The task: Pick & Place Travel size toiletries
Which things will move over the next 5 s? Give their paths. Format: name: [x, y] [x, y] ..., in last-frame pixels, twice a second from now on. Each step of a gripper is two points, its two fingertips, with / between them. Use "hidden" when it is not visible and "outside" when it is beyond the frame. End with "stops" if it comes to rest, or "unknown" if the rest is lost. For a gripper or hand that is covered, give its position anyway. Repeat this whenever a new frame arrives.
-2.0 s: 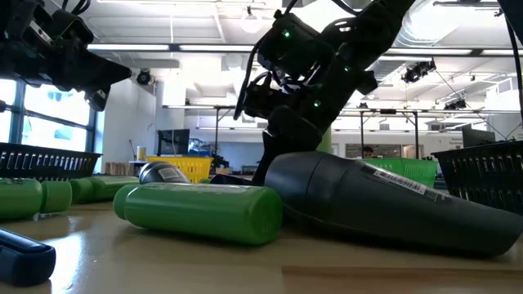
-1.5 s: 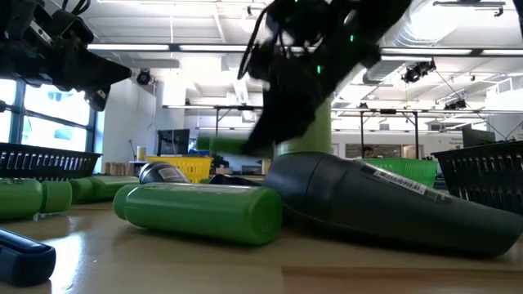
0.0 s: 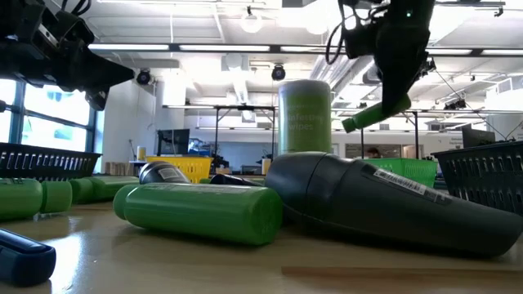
small green bottle: [377, 114] [382, 125] [389, 141] [398, 160] hidden hidden hidden hidden hidden hidden hidden
robot's right gripper: [388, 115]/[389, 117] [389, 122]/[390, 123] [415, 162]/[413, 159] [405, 163]/[405, 159] [403, 160]/[403, 155] [361, 119]/[364, 123] [302, 78]/[304, 81] [331, 76]/[331, 76] [355, 80]/[355, 80] [371, 60]/[371, 60] [390, 22]/[390, 22]

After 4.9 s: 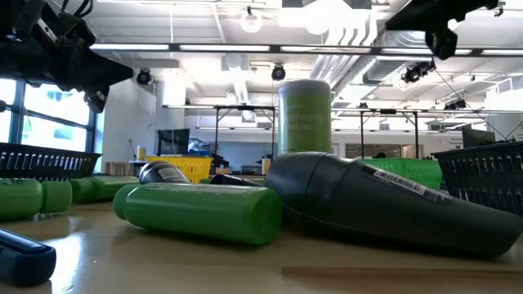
robot's left gripper: [132, 75]/[132, 75] [133, 72]/[133, 72] [138, 70]/[138, 70] [140, 59]/[140, 59] [146, 45]/[146, 45] [176, 59]/[176, 59] [201, 78]/[201, 77] [205, 95]/[205, 95] [204, 99]/[206, 93] [204, 101]/[207, 92] [208, 133]/[205, 125]

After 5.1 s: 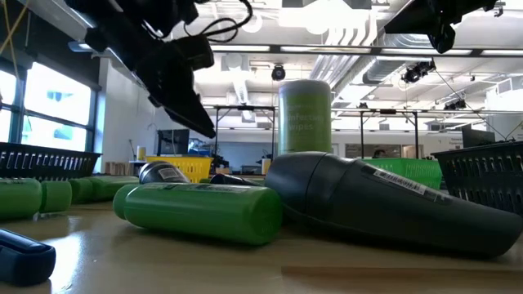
robot's left gripper: [213, 136]/[211, 130] [215, 162]/[219, 158] [218, 173]/[223, 172] [218, 175]/[222, 174] [226, 167]/[230, 165] [220, 172]/[221, 171] [216, 185]/[217, 187] [215, 190]/[222, 190] [219, 192]/[228, 192] stops
robot's right gripper: [385, 30]/[385, 30] [386, 34]/[386, 34] [388, 38]/[388, 38] [388, 38]/[388, 38] [388, 38]/[388, 38] stops

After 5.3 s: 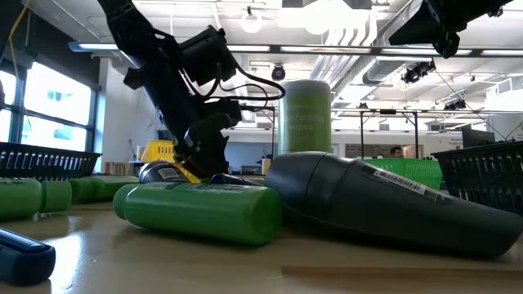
small green bottle: [230, 185] [244, 140] [265, 47] hidden hidden hidden hidden hidden hidden hidden hidden
robot's left gripper: [220, 192]/[227, 191] [234, 146]/[240, 140] [260, 59]/[266, 42] outside outside outside outside outside stops
robot's right gripper: [390, 42]/[390, 42] [390, 42]/[390, 42] [389, 40]/[389, 41] outside outside outside outside outside outside outside outside

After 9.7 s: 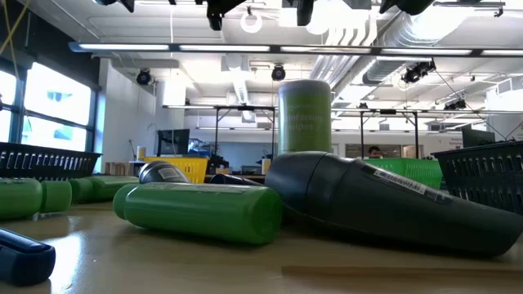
small green bottle: hidden hidden hidden hidden hidden [260, 2] [308, 22] [355, 65] [378, 114] [380, 140] hidden
robot's left gripper: outside outside outside outside outside [250, 1]/outside [237, 7]/outside stops
robot's right gripper: outside outside outside outside outside outside [300, 6]/[305, 20] [343, 65]/[350, 74] [361, 121]/[368, 123] [364, 156]/[371, 152] [362, 153]/[370, 148]

